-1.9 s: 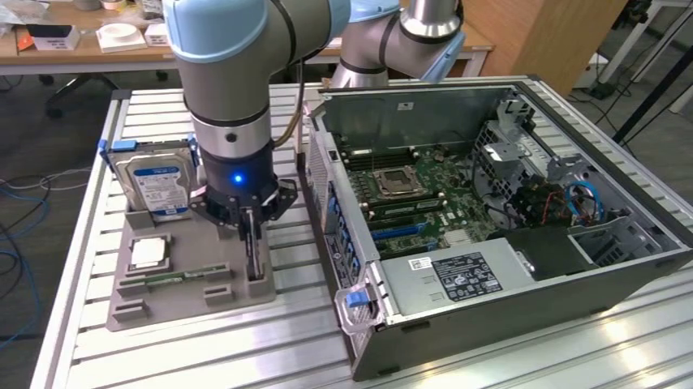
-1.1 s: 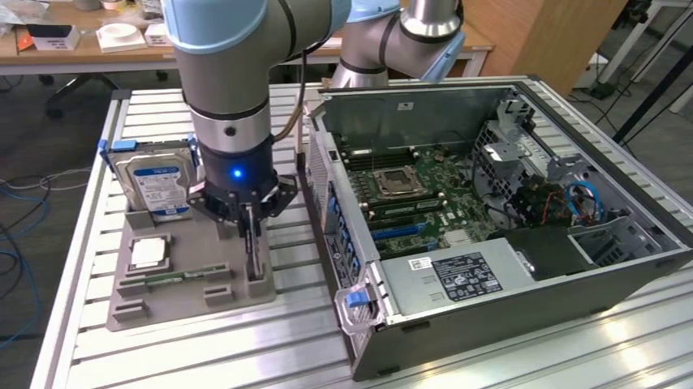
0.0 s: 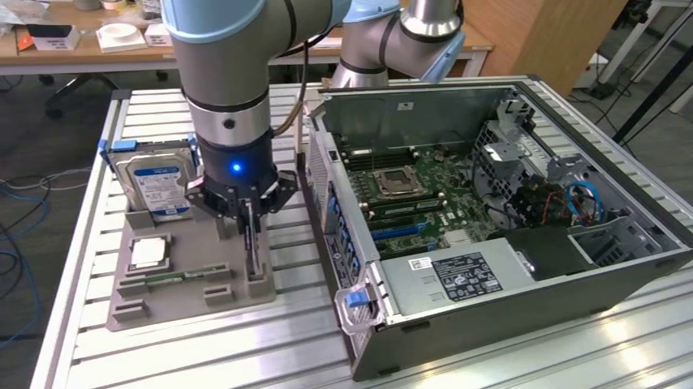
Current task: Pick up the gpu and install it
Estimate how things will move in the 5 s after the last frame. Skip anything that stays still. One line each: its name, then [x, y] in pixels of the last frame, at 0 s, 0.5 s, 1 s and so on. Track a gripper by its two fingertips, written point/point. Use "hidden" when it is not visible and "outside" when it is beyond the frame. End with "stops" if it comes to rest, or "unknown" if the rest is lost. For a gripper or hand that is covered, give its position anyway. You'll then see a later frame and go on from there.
graphics card: [251, 231] [250, 230] [250, 228] [250, 227] [250, 226] [250, 226] [250, 226] [250, 224] [249, 220] [248, 217] [247, 214]
gripper: [256, 229]/[243, 231] [255, 228]/[243, 229] [255, 226]/[243, 228] [255, 225]/[243, 226] [255, 224]/[243, 225] [255, 224]/[243, 225] [255, 224]/[243, 225] [255, 222]/[242, 223] [254, 219]/[242, 220] [254, 215]/[241, 217] [254, 212]/[241, 214]

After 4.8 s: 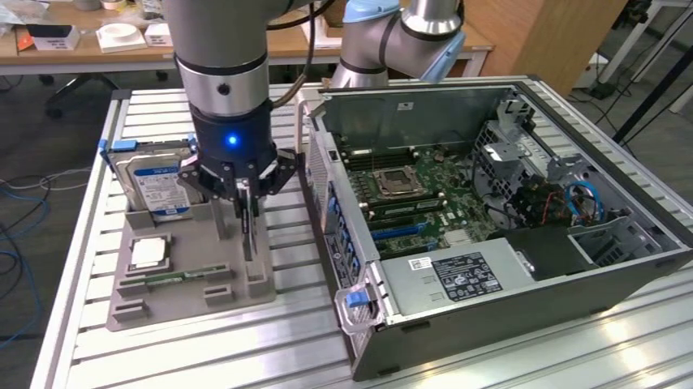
graphics card: [247, 215] [247, 212] [246, 210] [246, 206] [246, 205] [245, 203] [245, 200] [244, 198] [244, 195] stops
gripper: [254, 214]/[241, 215] [253, 211]/[240, 212] [253, 208]/[240, 209] [253, 205]/[240, 206] [252, 202]/[239, 203] [252, 201]/[239, 202] [252, 199]/[239, 200] [252, 196]/[238, 197] [251, 194]/[238, 195] stops

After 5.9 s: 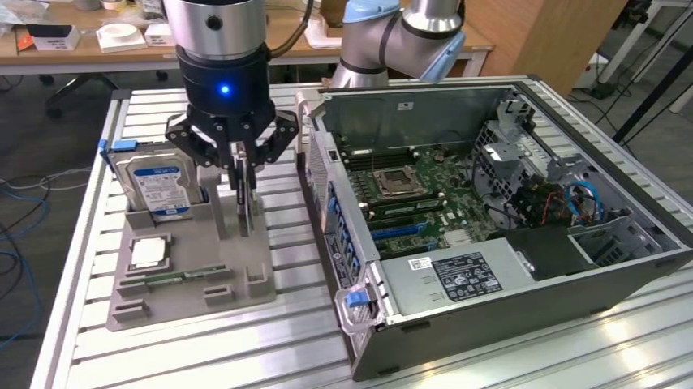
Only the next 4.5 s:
graphics card: [243, 188] [243, 187] [243, 186] [243, 182] [242, 179] [242, 175] [241, 171] [241, 167] [240, 163] [240, 161]
gripper: [251, 186]/[236, 187] [250, 185]/[236, 186] [250, 184]/[236, 185] [250, 181]/[236, 181] [249, 177]/[235, 178] [249, 173]/[235, 174] [249, 170]/[234, 170] [248, 166]/[233, 167] [248, 162]/[233, 163] [247, 159]/[232, 160]

